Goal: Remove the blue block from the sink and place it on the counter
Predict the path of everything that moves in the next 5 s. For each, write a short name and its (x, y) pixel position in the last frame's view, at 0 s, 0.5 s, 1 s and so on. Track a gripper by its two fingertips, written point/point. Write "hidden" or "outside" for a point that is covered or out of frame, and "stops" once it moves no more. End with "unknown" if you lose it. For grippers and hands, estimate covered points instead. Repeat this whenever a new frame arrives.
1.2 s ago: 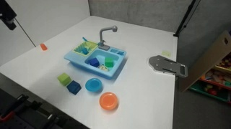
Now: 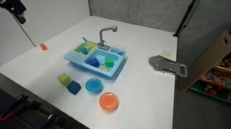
gripper: (22, 24)/outside (45, 25)/(24, 22) (70, 30)/(54, 27) (87, 37)/(75, 34) (93, 50)/(82, 46) (95, 56)/(85, 51) (96, 56)/(86, 51) (99, 59)/(90, 54) (99, 61)/(92, 55) (100, 62)/(93, 56) (99, 64)/(92, 58)

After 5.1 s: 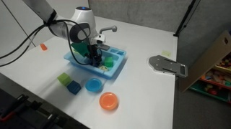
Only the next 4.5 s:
blue block: (94, 63) (94, 60) (91, 55) (85, 54) (78, 55) (74, 55) (76, 56) (77, 56) stops
gripper: (98, 64)/(92, 59) (98, 61)/(94, 57) (96, 54)/(91, 50) (87, 55)/(82, 51) (80, 54)/(75, 51) (80, 56)/(74, 53) (83, 56)/(75, 52) (80, 53)/(71, 49) (76, 43)/(66, 39) (67, 23)/(55, 18)

